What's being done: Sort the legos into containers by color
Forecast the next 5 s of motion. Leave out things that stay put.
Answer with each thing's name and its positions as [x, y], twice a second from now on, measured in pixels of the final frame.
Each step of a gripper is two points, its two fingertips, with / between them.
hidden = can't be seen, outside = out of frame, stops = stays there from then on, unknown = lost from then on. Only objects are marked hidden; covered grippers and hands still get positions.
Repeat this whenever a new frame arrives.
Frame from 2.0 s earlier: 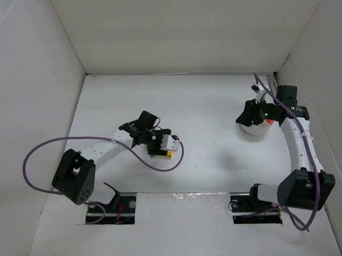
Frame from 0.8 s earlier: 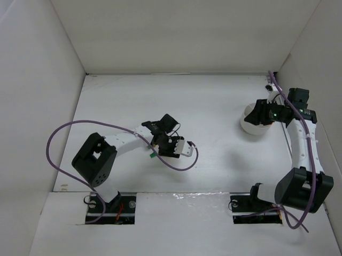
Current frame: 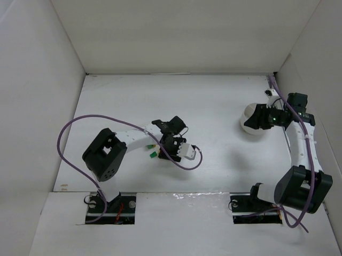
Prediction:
flat yellow lego brick: [165, 154] [167, 152] [178, 138] [188, 124] [198, 109] [208, 94] [205, 78] [201, 62] [198, 58] stops
robot's left gripper: [171, 149]/[168, 159] [173, 150]/[171, 157] [176, 150]/[175, 154] [207, 110]/[208, 114] [237, 102]/[238, 105] [213, 86]/[214, 88] [208, 65]/[209, 67] [197, 53]/[198, 52] [193, 50]/[194, 49] stops
robot's right gripper: [244, 123]/[251, 123] [245, 125]/[251, 125] [247, 115]/[254, 114] [253, 92]/[260, 91] [258, 80]/[268, 78] [245, 104]/[249, 102] [221, 102]/[222, 98] [213, 84]/[213, 83] [206, 66]/[206, 72] [201, 67]/[200, 71] [201, 64]/[200, 66]

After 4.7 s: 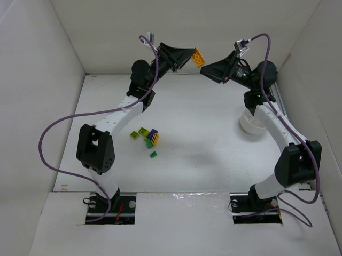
flat yellow lego brick: [198, 57] [198, 58] [199, 59] [201, 62] [224, 71] [255, 84] [268, 102] [259, 113] [260, 117] [261, 122] [260, 121]
robot's left gripper: [193, 50]/[194, 49] [194, 51]/[194, 49] [195, 53]/[195, 51] [196, 54]/[197, 52] [182, 63]/[188, 56] [162, 71]/[176, 75] [158, 75]/[171, 80] [155, 77]/[167, 80] [151, 79]/[164, 82] stops
robot's right gripper: [201, 67]/[200, 70] [201, 64]/[200, 66] [200, 63]/[200, 65] [200, 64]/[200, 65] [226, 77]/[228, 76] [263, 93]/[267, 90] [273, 109]/[276, 105] [265, 116]/[267, 112] [267, 121]/[268, 116] [264, 124]/[266, 120] [264, 122]/[266, 117]

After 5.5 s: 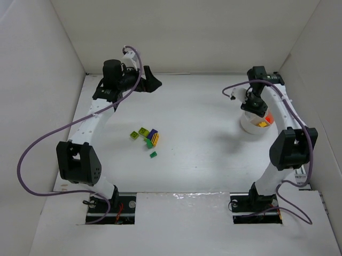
yellow lego with black stripes: [155, 140] [155, 140] [155, 140] [155, 140] [156, 140] [156, 141] [170, 136] [225, 110] [252, 125] hidden hidden
robot's left gripper: [147, 80]/[161, 83] [120, 99]/[135, 102] [112, 109]/[128, 110] [105, 115]/[119, 113] [105, 115]/[119, 112] [105, 115]/[119, 112] [108, 112]/[122, 111] [136, 103]/[149, 107] [151, 96]/[164, 101] stops
robot's right gripper: [262, 117]/[264, 110] [201, 122]/[201, 115] [164, 134]/[159, 128] [162, 143]/[155, 137] [159, 142]/[151, 135] [157, 141]/[152, 137] [169, 139]/[166, 136] [231, 111]/[232, 107] [256, 126]/[259, 122] [263, 115]/[265, 111] [263, 117]/[265, 113]

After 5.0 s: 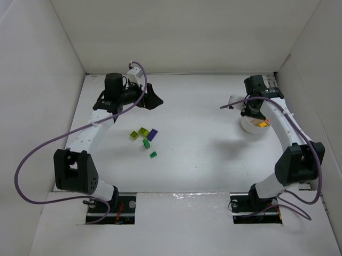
robot's left gripper: [150, 96]/[163, 101] [147, 96]/[161, 101] [147, 96]/[160, 101] [146, 97]/[159, 101] [146, 98]/[159, 102] [146, 98]/[159, 102] [146, 97]/[159, 101] [142, 100]/[156, 105] [129, 123]/[142, 133] [124, 132]/[136, 141] [128, 132]/[138, 139]
robot's right gripper: [263, 117]/[265, 113] [261, 117]/[262, 113] [262, 118]/[262, 113] [260, 120]/[261, 115] [261, 121]/[261, 116] [262, 122]/[262, 117] [261, 124]/[262, 116] [243, 107]/[247, 101] [227, 113]/[232, 107] [223, 115]/[228, 109] [223, 115]/[228, 110]

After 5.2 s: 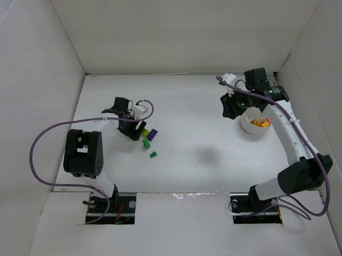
square lime-green lego: hidden [134, 135] [139, 125] [143, 114] [147, 112] stops
robot's left gripper: [129, 131]/[138, 138] [132, 132]/[138, 136] [135, 134]/[139, 137] [144, 113]/[147, 118] [147, 109]/[151, 114] stops
robot's right gripper: [223, 115]/[228, 110] [223, 115]/[229, 110] [226, 111]/[232, 107] [218, 110]/[220, 109] [238, 95]/[247, 93] [237, 104]/[249, 103] [232, 110]/[244, 108] [232, 120]/[244, 118] [235, 123]/[248, 120] [245, 129]/[258, 125] [235, 119]/[250, 113]

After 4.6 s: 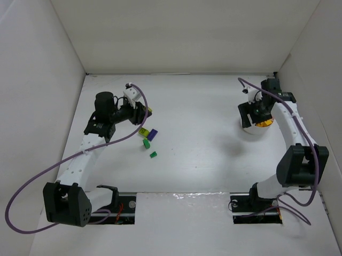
robot's right gripper: [243, 127]/[256, 122] [232, 116]/[247, 111] [228, 105]/[246, 103] [232, 102]/[250, 103] [233, 105]/[251, 107] [233, 107]/[251, 109] [232, 107]/[250, 109] [228, 113]/[245, 113] [236, 121]/[252, 119] [241, 124]/[256, 118] [231, 117]/[248, 115]

